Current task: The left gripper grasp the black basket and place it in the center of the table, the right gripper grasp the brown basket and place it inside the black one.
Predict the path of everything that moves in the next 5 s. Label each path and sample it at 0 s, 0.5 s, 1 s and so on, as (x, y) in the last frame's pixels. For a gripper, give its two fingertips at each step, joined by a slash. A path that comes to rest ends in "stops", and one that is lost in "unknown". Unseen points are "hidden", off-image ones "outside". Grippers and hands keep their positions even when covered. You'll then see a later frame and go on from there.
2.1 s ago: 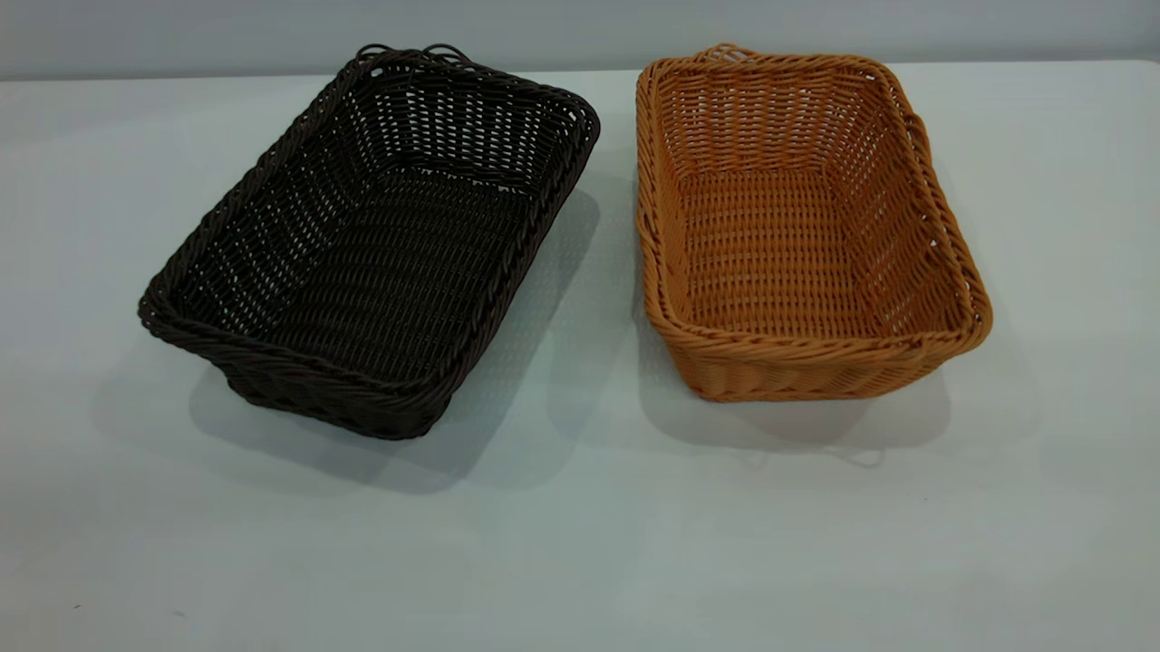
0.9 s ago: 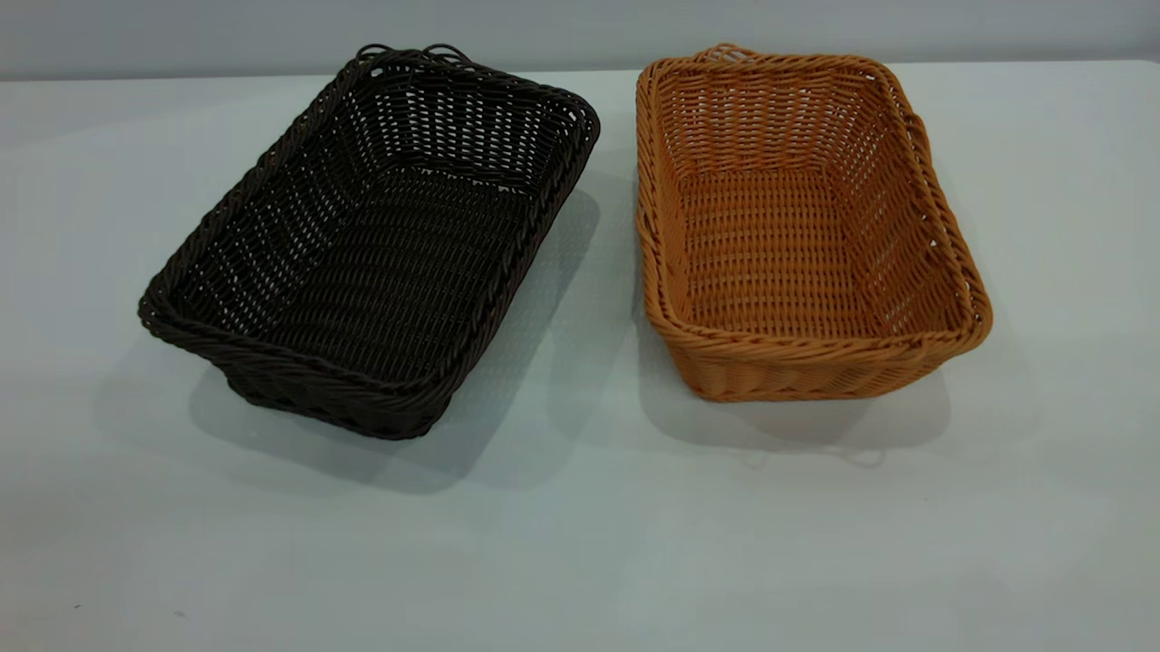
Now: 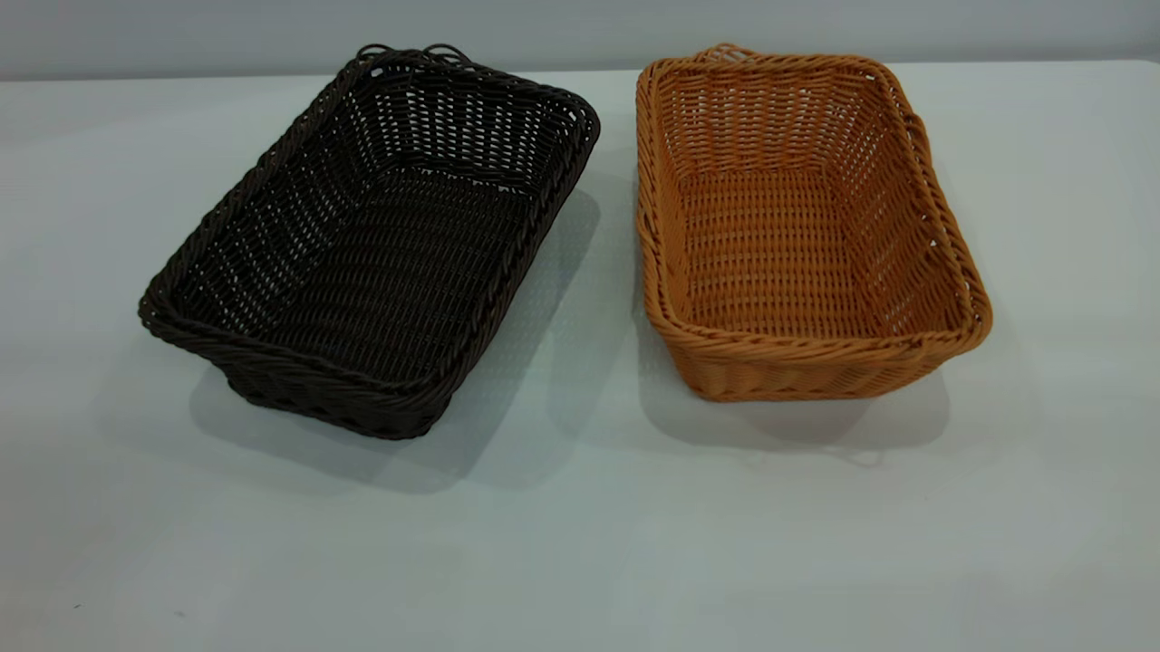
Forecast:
black wicker basket: (375, 243) (375, 243) (375, 243) (375, 243) (375, 243) (375, 243) (375, 243) (388, 236) (424, 246) (497, 280) (504, 284)
brown wicker basket: (803, 225) (803, 225) (803, 225) (803, 225) (801, 223) (799, 222) (798, 221) (790, 168) (837, 6) (797, 0) (800, 0)
robot's left gripper: outside outside outside outside outside/(44, 99) (130, 124)/(218, 130) (238, 225)/(304, 234) (280, 236)/(289, 238) (358, 190)/(363, 196) (504, 191)/(504, 200) (513, 188)/(513, 202)
robot's right gripper: outside outside (787, 248)/(858, 351) (674, 292)/(717, 382) (759, 301)/(790, 378) (786, 346)/(809, 415) (787, 351)/(810, 412) (802, 314)/(805, 323) (889, 31)/(894, 42) outside outside

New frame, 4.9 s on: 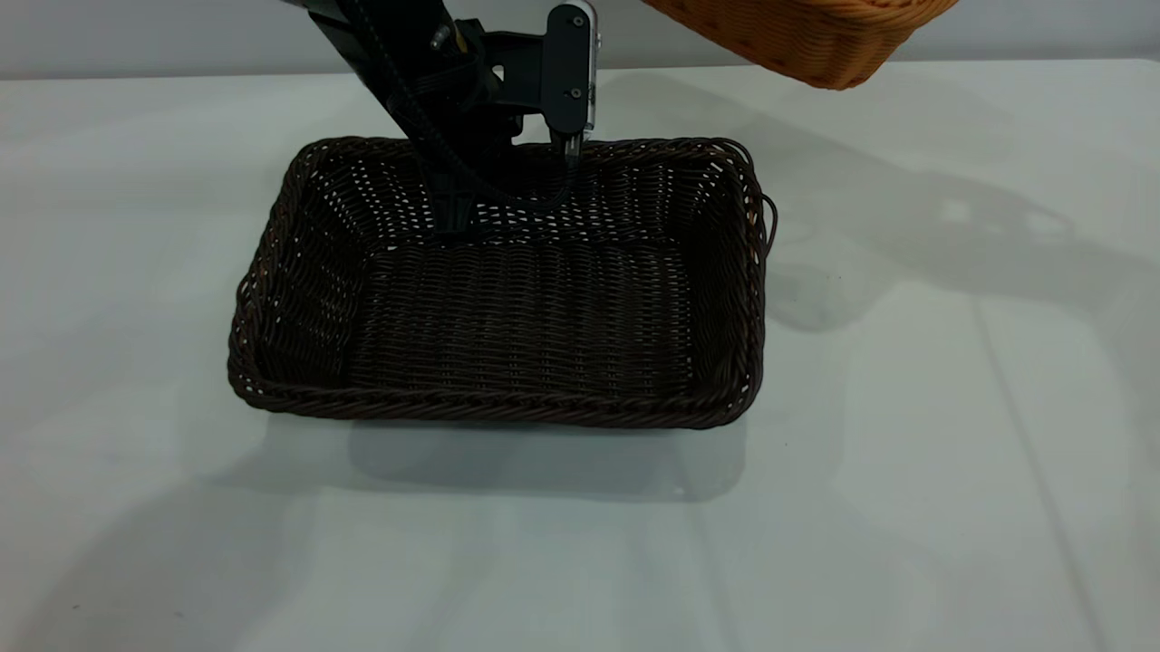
black wicker basket: (500, 284) (514, 283) (515, 283) (515, 283) (516, 283) (523, 286) (533, 290) stops
brown wicker basket: (797, 0) (808, 0) (798, 0) (514, 121) (520, 210) (522, 230) (535, 234) stops
robot's left gripper: (512, 191)/(511, 201) (534, 143)/(536, 189) outside outside outside outside outside outside outside outside outside
robot's right gripper: outside outside outside (735, 139)/(743, 145) (736, 251)/(744, 255) (693, 238)/(749, 266) (727, 171)/(801, 193) outside outside outside outside

